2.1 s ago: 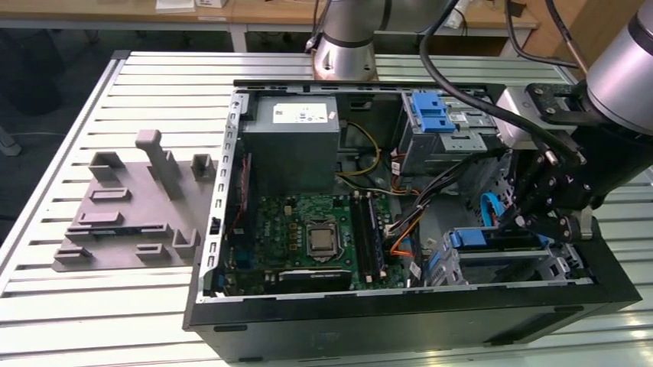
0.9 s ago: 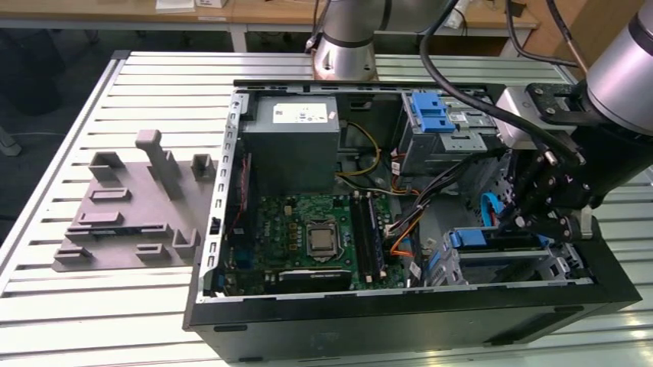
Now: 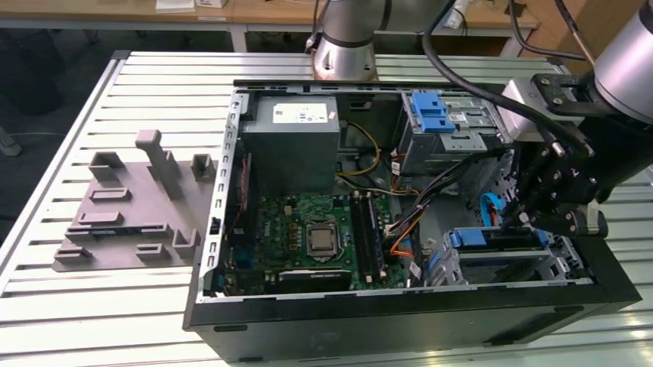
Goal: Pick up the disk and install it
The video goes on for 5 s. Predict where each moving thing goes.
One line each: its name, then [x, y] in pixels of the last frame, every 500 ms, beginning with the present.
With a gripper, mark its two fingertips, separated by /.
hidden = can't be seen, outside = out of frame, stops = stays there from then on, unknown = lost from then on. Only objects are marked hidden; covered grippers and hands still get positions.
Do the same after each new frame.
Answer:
gripper: [510, 217]/[512, 223] [513, 212]/[516, 218] [516, 207]/[518, 213] [517, 205]/[519, 212] [519, 202]/[521, 209] [513, 203]/[516, 210] [508, 208]/[510, 214] [503, 211]/[505, 217] [500, 213]/[502, 219] [498, 216]/[500, 222] [499, 219]/[501, 226]

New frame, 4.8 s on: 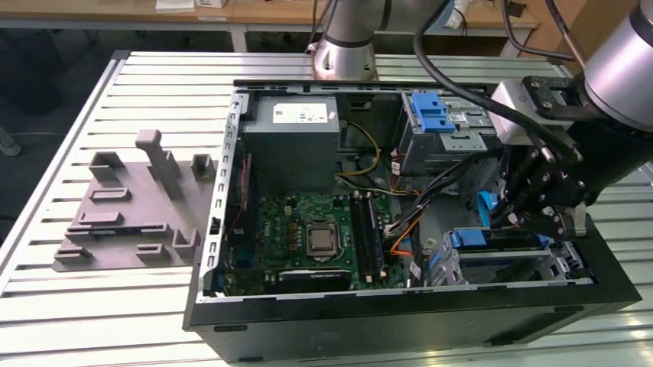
gripper: [498, 218]/[500, 224] [499, 221]/[501, 227] [502, 224]/[502, 225] [505, 224]/[505, 224] [507, 224]/[507, 224] [508, 226]/[508, 227] [507, 227]/[507, 227] [507, 226]/[508, 227] [511, 222]/[511, 223] [514, 214]/[516, 220] [521, 205]/[524, 212]

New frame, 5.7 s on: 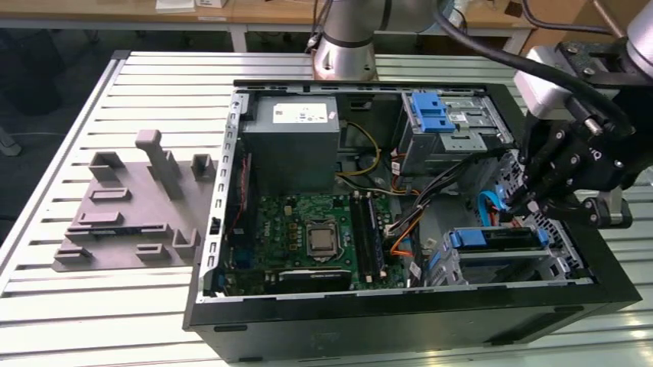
gripper: [514, 207]/[517, 213] [507, 205]/[512, 218] [501, 209]/[506, 221] [500, 213]/[505, 224] [502, 218]/[504, 223] [501, 222]/[503, 227] stops

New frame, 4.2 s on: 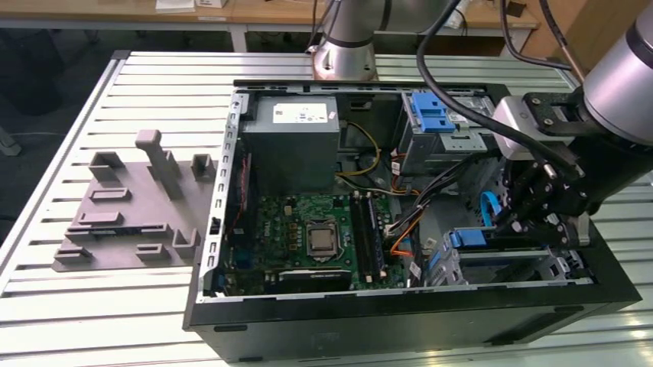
gripper: [502, 226]/[504, 231] [503, 226]/[505, 231] [503, 226]/[505, 231] [503, 227]/[505, 232] [502, 227]/[504, 232] [502, 228]/[504, 233] [502, 228]/[503, 233] [501, 229]/[503, 234] [501, 229]/[503, 234] [499, 224]/[505, 239] [498, 215]/[509, 245]

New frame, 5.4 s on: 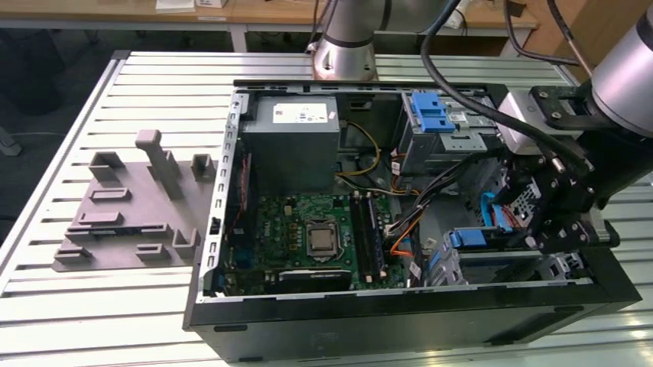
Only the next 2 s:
gripper: [501, 205]/[517, 245] [503, 206]/[517, 240] [505, 211]/[514, 235] [508, 220]/[510, 226] [509, 223]/[509, 223]

